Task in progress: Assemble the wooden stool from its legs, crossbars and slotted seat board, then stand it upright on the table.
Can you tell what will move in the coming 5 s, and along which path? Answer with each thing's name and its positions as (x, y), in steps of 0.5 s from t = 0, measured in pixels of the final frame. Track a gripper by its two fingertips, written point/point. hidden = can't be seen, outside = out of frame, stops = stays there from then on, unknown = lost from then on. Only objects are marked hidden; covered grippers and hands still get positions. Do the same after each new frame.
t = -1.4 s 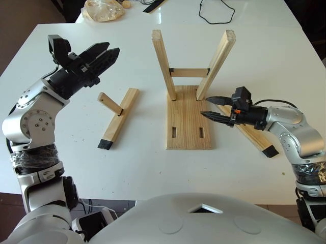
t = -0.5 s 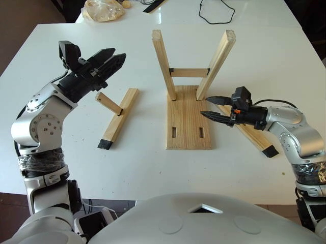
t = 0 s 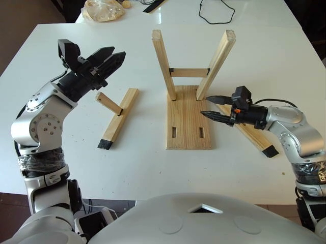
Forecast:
wooden leg with crossbar: (117, 115) (117, 115) (117, 115) (117, 115) (117, 115) (120, 112) (94, 64) (133, 48) (216, 54) (227, 58) (224, 69)
left gripper: (115, 47)/(125, 52) (104, 76)/(115, 84) (93, 104)/(105, 116) (102, 121)/(116, 133) (108, 119)/(125, 128) (114, 121)/(127, 127) (92, 86)/(107, 88) (116, 80)/(130, 87) (171, 91)/(183, 112) (185, 90)/(194, 113) (185, 97)/(194, 119)
right gripper: (205, 98)/(200, 112) (213, 102)/(206, 114) (221, 106)/(213, 117) (227, 99)/(217, 110) (224, 98)/(215, 109) (222, 96)/(212, 108) (222, 91)/(213, 104) (214, 77)/(212, 99) (201, 57)/(209, 92) (205, 74)/(203, 106) (205, 85)/(200, 109)

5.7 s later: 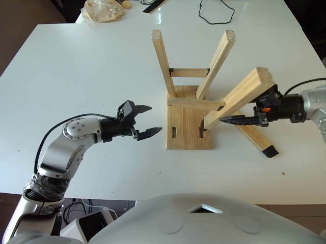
wooden leg with crossbar: (232, 101) (228, 111) (225, 119) stops
wooden leg with slot: (247, 128) (247, 128) (247, 128) (247, 128) (247, 128) (247, 128) (247, 128) (245, 127) (244, 127) (256, 93) (270, 51)
left gripper: (152, 108)/(162, 128) (149, 109)/(160, 129) (151, 113)/(161, 132) (151, 117)/(162, 135) (147, 119)/(160, 135) (144, 122)/(158, 136) (141, 120)/(156, 134) (140, 120)/(155, 133) (139, 119)/(154, 133) (150, 92)/(168, 110) (164, 57)/(186, 82)
right gripper: (223, 103)/(219, 119) (220, 113)/(217, 128) (218, 122)/(215, 137) (226, 126)/(223, 141) (246, 126)/(243, 137) (266, 126)/(263, 133) (256, 126)/(250, 139) (255, 125)/(247, 141) (256, 126)/(247, 142) (265, 95)/(256, 111) (276, 56)/(267, 71)

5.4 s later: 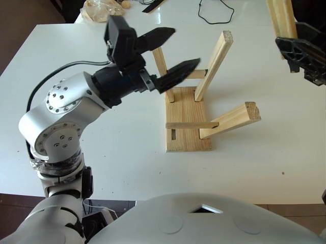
wooden leg with crossbar: (225, 121) (225, 121) (225, 121) (225, 121) (225, 121) (225, 121) (226, 121) (227, 120) (232, 117) (231, 117) (229, 119)
wooden leg with slot: (282, 18) (201, 33) (187, 36) (182, 46) (171, 41) (159, 58) (148, 87) (138, 115) (146, 116) (152, 124) (158, 121)
left gripper: (176, 30)/(200, 59) (194, 3)/(238, 26) (220, 28)/(235, 68) (217, 39)/(227, 73) (207, 31)/(215, 60) (187, 48)/(195, 73) (168, 79)/(174, 99) (148, 109)/(152, 125) (158, 110)/(162, 128) (163, 117)/(166, 134) (168, 117)/(169, 133)
right gripper: (285, 24)/(276, 39) (243, 62)/(237, 89) (243, 67)/(239, 97) (239, 71)/(236, 101) (238, 66)/(237, 98) (244, 64)/(241, 93) (250, 66)/(245, 90) (255, 69)/(249, 86) (251, 72)/(245, 89) (248, 74)/(242, 91) (243, 78)/(236, 96)

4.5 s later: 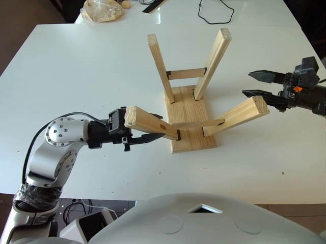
slotted wooden seat with two legs: (190, 97) (190, 97) (192, 96) (187, 88) (182, 80) (180, 78) (178, 76) (177, 75) (177, 75) (176, 74) (174, 74)
wooden leg with crossbar: (231, 117) (229, 119) (229, 119) (226, 103) (222, 89) (219, 85) (216, 81) (215, 80) (215, 80) (214, 79) (210, 80)
wooden leg with slot: (152, 124) (158, 121) (164, 120) (166, 111) (168, 102) (167, 98) (165, 94) (165, 92) (165, 91) (164, 91) (162, 91)
left gripper: (163, 117)/(166, 134) (168, 117)/(169, 133) (173, 116)/(174, 132) (173, 106)/(177, 121) (173, 98)/(179, 111) (172, 94)/(178, 107) (170, 90)/(176, 102) (169, 88)/(176, 100) (170, 88)/(176, 100) (169, 88)/(175, 100) (167, 88)/(172, 101)
right gripper: (248, 74)/(242, 91) (243, 78)/(236, 96) (240, 80)/(233, 98) (245, 59)/(234, 74) (256, 24)/(240, 36) (229, 38)/(214, 52) (197, 59)/(184, 76) (207, 39)/(191, 52) (240, 6)/(219, 15) (250, 36)/(229, 48) (244, 53)/(227, 62)

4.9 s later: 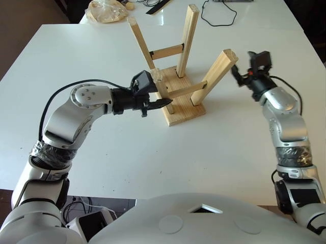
slotted wooden seat with two legs: (174, 74) (173, 75) (169, 79) (165, 84) (162, 89) (161, 92) (160, 94) (165, 101) (166, 102) (165, 107) (170, 104)
wooden leg with crossbar: (210, 80) (210, 82) (213, 82) (218, 81) (220, 80) (219, 78) (218, 76) (216, 75) (215, 74) (214, 76) (215, 77)
wooden leg with slot: (162, 91) (160, 92) (171, 100) (187, 109) (198, 114) (203, 114) (208, 113) (223, 114) (227, 114) (229, 114) (235, 87)
left gripper: (167, 88)/(173, 101) (165, 89)/(171, 102) (175, 96)/(182, 111) (188, 104)/(197, 122) (186, 107)/(196, 125) (160, 102)/(170, 118) (135, 98)/(145, 110) (132, 111)/(143, 123) (131, 117)/(141, 129) (134, 126)/(143, 140) (129, 119)/(140, 134)
right gripper: (248, 52)/(230, 62) (228, 56)/(214, 61) (225, 70)/(213, 77) (226, 86)/(216, 97) (225, 97)/(217, 111) (221, 102)/(213, 116) (217, 107)/(210, 120) (225, 109)/(217, 121) (226, 113)/(218, 128) (229, 120)/(222, 137) (233, 117)/(229, 136)

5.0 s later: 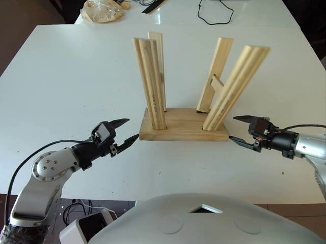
slotted wooden seat with two legs: (170, 104) (167, 105) (165, 107) (165, 108) (168, 116) (169, 118) (169, 118) (169, 118) (170, 117) (169, 113) (181, 108)
wooden leg with crossbar: (215, 77) (211, 84) (207, 92) (206, 103) (204, 113) (203, 115) (203, 115) (203, 115) (203, 114) (203, 107) (209, 109)
wooden leg with slot: (235, 87) (229, 83) (224, 84) (220, 87) (215, 91) (214, 91) (214, 91) (214, 91) (213, 90) (213, 84) (223, 79)
left gripper: (129, 119)/(140, 134) (125, 119)/(134, 134) (123, 122)/(130, 139) (122, 119)/(128, 136) (123, 120)/(129, 138) (118, 121)/(125, 137) (131, 130)/(138, 146) (140, 134)/(148, 150) (143, 139)/(149, 147) (144, 135)/(149, 143) (143, 131)/(147, 140)
right gripper: (233, 117)/(229, 136) (232, 118)/(229, 138) (232, 120)/(231, 141) (233, 118)/(232, 141) (234, 117)/(233, 140) (234, 123)/(233, 144) (225, 131)/(223, 151) (216, 136)/(214, 154) (215, 139)/(213, 147) (214, 133)/(211, 141) (223, 134)/(220, 143)

